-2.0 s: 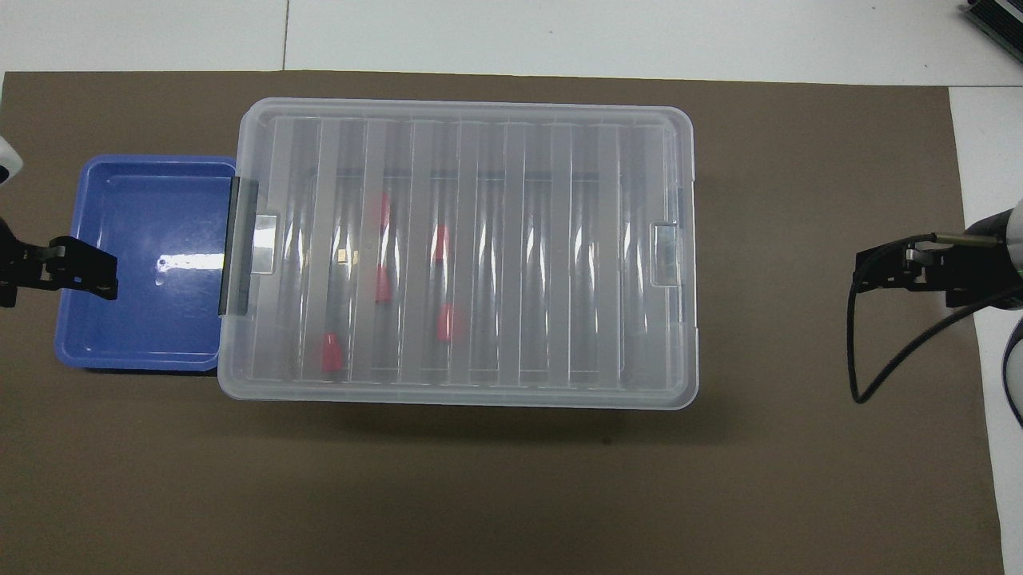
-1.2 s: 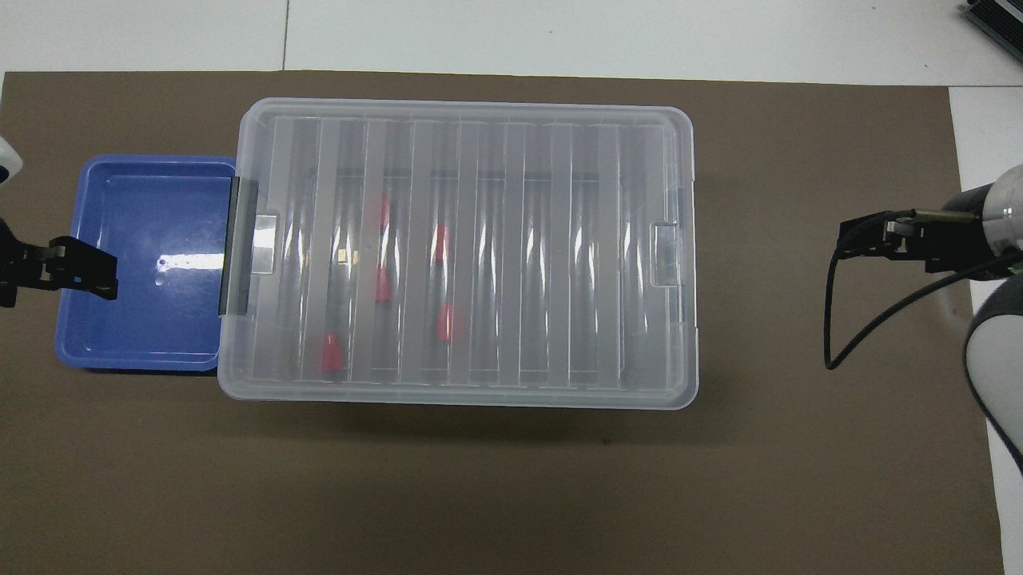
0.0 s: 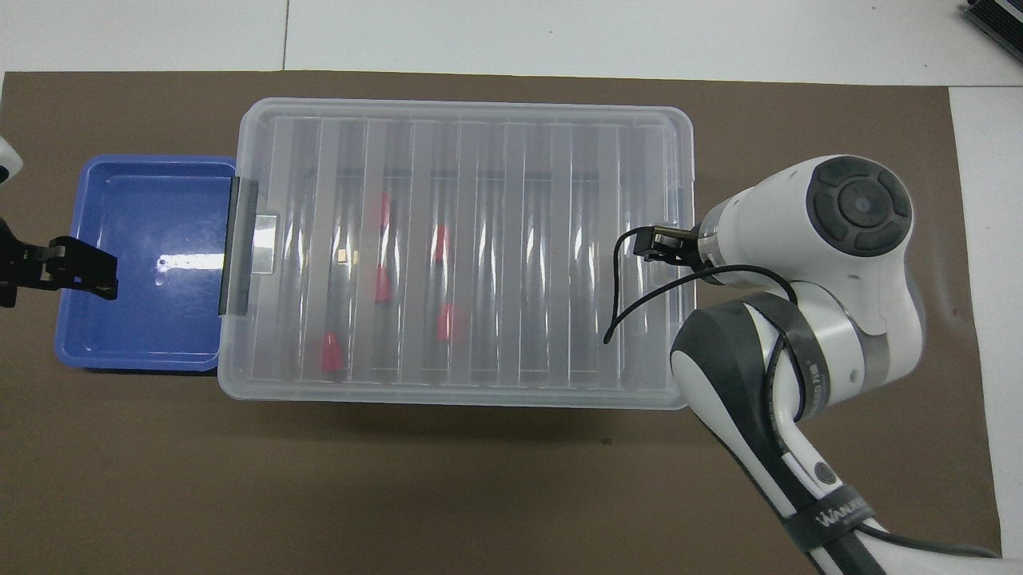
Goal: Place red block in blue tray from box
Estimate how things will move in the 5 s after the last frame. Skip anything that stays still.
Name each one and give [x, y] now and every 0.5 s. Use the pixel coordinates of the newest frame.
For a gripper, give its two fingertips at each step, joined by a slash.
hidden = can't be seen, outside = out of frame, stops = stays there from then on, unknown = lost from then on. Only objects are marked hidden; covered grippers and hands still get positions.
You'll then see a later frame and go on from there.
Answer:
clear plastic lid: [464, 252] [464, 252] [519, 252] [574, 254] [627, 256] [637, 256] [644, 256] stops
robot's left gripper: [110, 290]/[14, 297] [110, 290]/[14, 297] [110, 290]/[14, 297] [110, 290]/[14, 297] [110, 290]/[14, 297] [110, 290]/[14, 298] [135, 263]/[44, 288] [309, 231]/[239, 257] [387, 263]/[331, 280] [404, 287]/[349, 301] [401, 286]/[355, 298]
robot's right gripper: [715, 270]/[652, 255] [751, 274]/[687, 264] [798, 269]/[733, 265] [853, 264]/[788, 264] [903, 265]/[837, 267] [917, 265]/[852, 269] [925, 264]/[858, 268] [959, 257]/[883, 254] [972, 253]/[889, 244] [930, 258]/[844, 242] [938, 270]/[853, 253]

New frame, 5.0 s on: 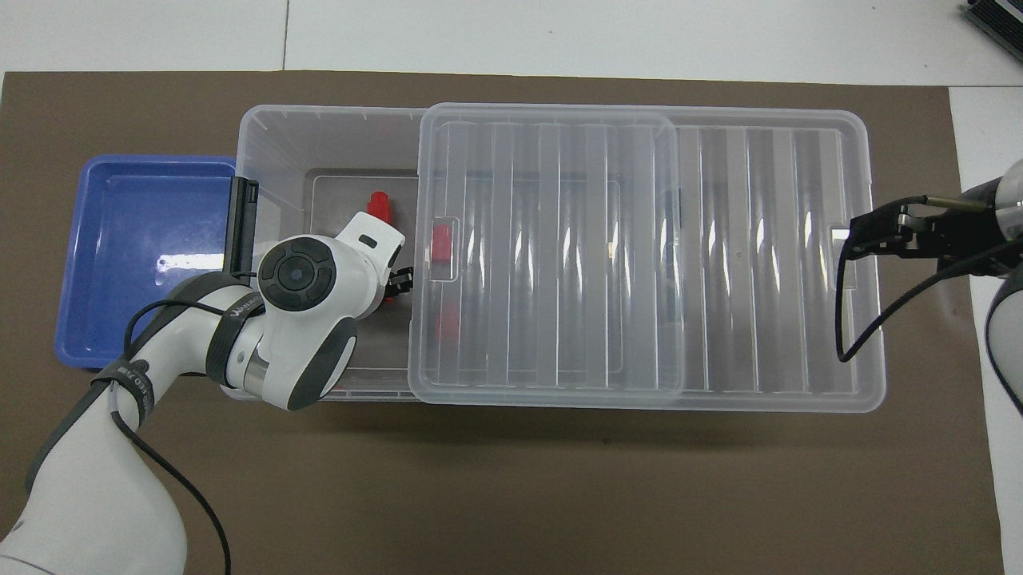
clear plastic lid: [646, 256] [646, 256] [646, 256] [646, 256] [646, 256] [630, 254] [566, 254] [515, 253] [484, 252] [472, 252] [465, 252]
red block: hidden hidden [297, 256] [169, 263] [116, 256] [126, 252] [156, 257] stops
robot's left gripper: [403, 286]/[354, 298] [387, 290]/[368, 295] [327, 256]/[304, 266] [154, 264]/[125, 266] [102, 265]/[78, 263] [158, 268]/[137, 266] [171, 271]/[150, 269] [155, 272]/[104, 266] [58, 288]/outside [103, 300]/[20, 280] [143, 292]/[59, 278]
robot's right gripper: [937, 268]/[852, 251] [945, 279]/[859, 268] [944, 271]/[864, 261] [913, 258]/[903, 256] [884, 252]/[883, 252] [845, 247]/[844, 247] [778, 250]/[777, 250] [730, 260]/[729, 260] [711, 265]/[710, 265] [708, 264]/[708, 265] [701, 263]/[700, 263]

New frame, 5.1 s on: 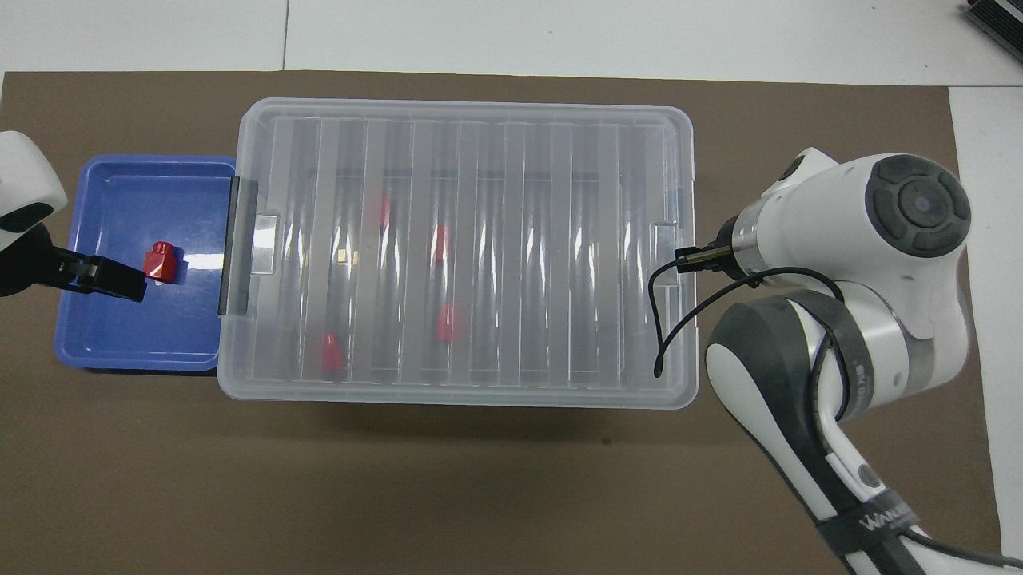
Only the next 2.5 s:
robot's left gripper: [139, 291]/[55, 278] [131, 285]/[45, 273] [112, 284]/[25, 274] stops
robot's right gripper: [702, 262]/[701, 262] [792, 252]/[761, 253] [928, 249]/[847, 242] [991, 256]/[899, 248] [977, 275]/[887, 267] [973, 277]/[883, 270]

